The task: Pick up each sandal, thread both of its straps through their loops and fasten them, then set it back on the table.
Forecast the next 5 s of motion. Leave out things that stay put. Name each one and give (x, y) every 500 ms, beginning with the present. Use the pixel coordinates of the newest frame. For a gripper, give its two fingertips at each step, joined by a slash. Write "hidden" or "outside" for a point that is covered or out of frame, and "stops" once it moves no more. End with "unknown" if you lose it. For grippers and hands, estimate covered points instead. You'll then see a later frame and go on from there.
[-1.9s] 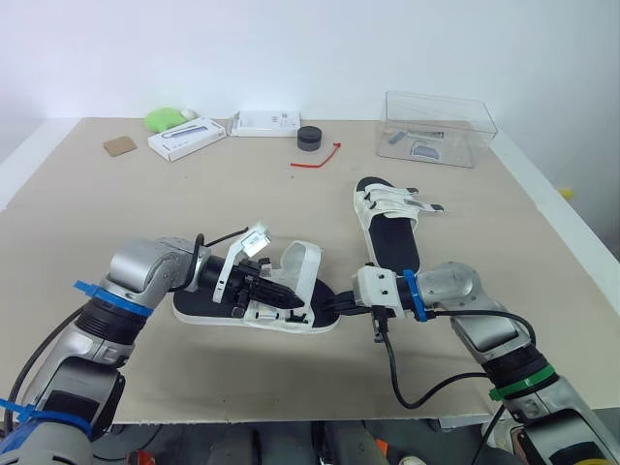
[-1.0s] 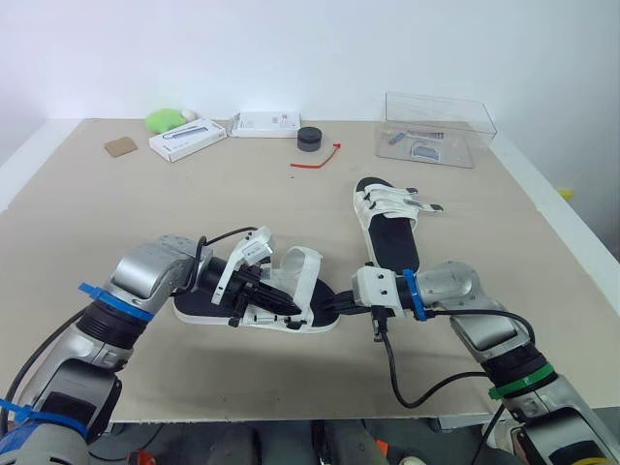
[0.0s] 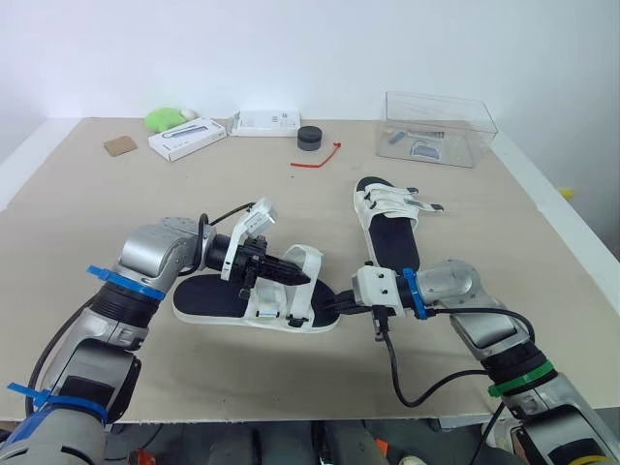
left gripper: (311, 279)/(306, 282) (306, 294)/(301, 296) (302, 314)/(297, 317) (295, 322)/(294, 330) (288, 330)/(290, 343) (287, 329)/(292, 343) (290, 321)/(296, 335) (288, 317)/(294, 332) (284, 319)/(290, 334) (284, 348)/(287, 360) (285, 377)/(283, 386)

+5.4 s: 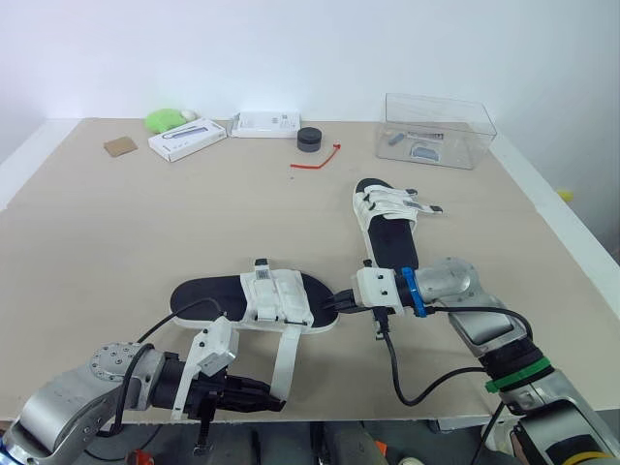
left gripper: (285, 400)/(281, 407) (276, 352)/(253, 405) (307, 345)/(281, 395) (306, 357)/(297, 370) (305, 359)/(300, 365) (307, 358)/(301, 365) (309, 357)/(302, 365) (307, 268)/(303, 271) (291, 264)/(288, 268) (274, 253)/(282, 267) (259, 248)/(273, 275)
right gripper: (322, 303)/(325, 309) (322, 303)/(325, 309) (321, 302)/(325, 308) (322, 303)/(326, 309) (323, 303)/(326, 309) (323, 303)/(326, 309) (323, 303)/(326, 309) (324, 303)/(327, 309) (326, 303)/(330, 309) (326, 303)/(330, 309) (338, 295)/(340, 306)

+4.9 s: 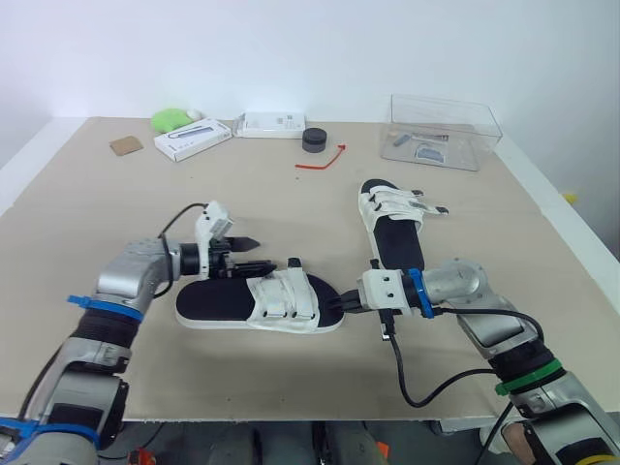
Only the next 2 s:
white and black sandal: (262, 301) (265, 304) (268, 304) (233, 273) (190, 234)
left gripper: (261, 244)/(277, 266) (254, 265)/(254, 308) (282, 267)/(267, 305) (246, 236)/(236, 263) (192, 199)/(192, 213)
right gripper: (326, 303)/(330, 309) (385, 262)/(380, 293) (399, 250)/(389, 287) (384, 239)/(374, 279) (364, 226)/(357, 272)

